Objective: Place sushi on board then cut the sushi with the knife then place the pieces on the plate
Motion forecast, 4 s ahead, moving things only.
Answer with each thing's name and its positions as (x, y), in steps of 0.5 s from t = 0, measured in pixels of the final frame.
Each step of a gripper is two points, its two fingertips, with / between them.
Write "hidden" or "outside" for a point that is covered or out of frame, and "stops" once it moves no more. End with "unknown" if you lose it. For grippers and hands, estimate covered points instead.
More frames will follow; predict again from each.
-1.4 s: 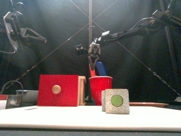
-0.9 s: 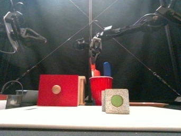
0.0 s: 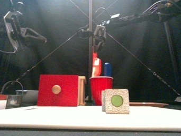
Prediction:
red plastic knife: (96, 63) (93, 53) (90, 44) (89, 43) (88, 42) (88, 38) (88, 34) (88, 31) (88, 31)
robot's left gripper: (43, 38)/(43, 37) (43, 38)/(43, 37) (44, 36)/(44, 35) (45, 35)/(45, 34) (52, 31)/(51, 30) (51, 24)/(50, 23) (56, 36)/(52, 22) (63, 36)/(58, 23) (70, 38)/(67, 25)
robot's right gripper: (94, 51)/(94, 52) (94, 41)/(94, 42) (95, 31)/(95, 32) (100, 28)/(101, 30) (104, 30)/(103, 32) (107, 21)/(107, 22) (108, 18)/(108, 20) stops

